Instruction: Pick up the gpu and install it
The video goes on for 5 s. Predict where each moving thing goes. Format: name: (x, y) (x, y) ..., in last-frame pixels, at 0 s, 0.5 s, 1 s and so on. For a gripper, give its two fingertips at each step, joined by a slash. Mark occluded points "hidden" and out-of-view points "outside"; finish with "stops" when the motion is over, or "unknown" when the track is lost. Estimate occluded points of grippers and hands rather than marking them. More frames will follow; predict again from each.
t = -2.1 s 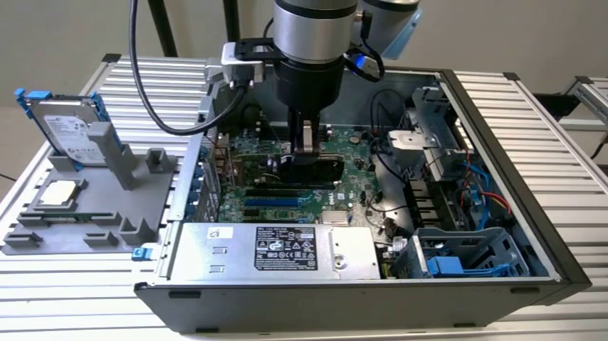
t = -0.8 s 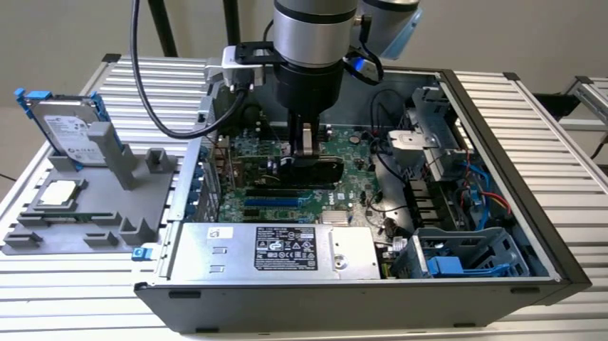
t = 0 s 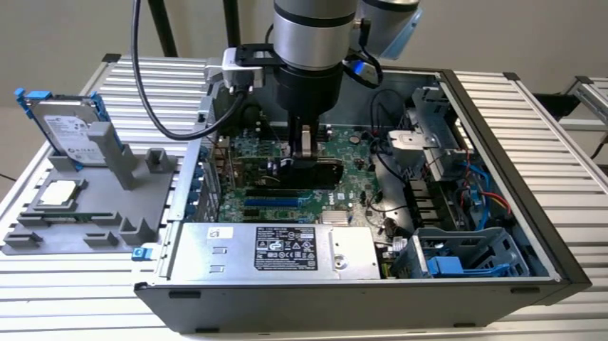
graphics card: (286, 172) (285, 173) (285, 175) (283, 176) (281, 177) (279, 178) (276, 179) (274, 180) (272, 181) stops
gripper: (298, 168)/(298, 168) (298, 170)/(298, 170) (298, 172)/(298, 172) (297, 174)/(297, 174) (295, 175)/(295, 175) (292, 176)/(292, 176) (288, 176)/(288, 176) (286, 177)/(286, 177) stops

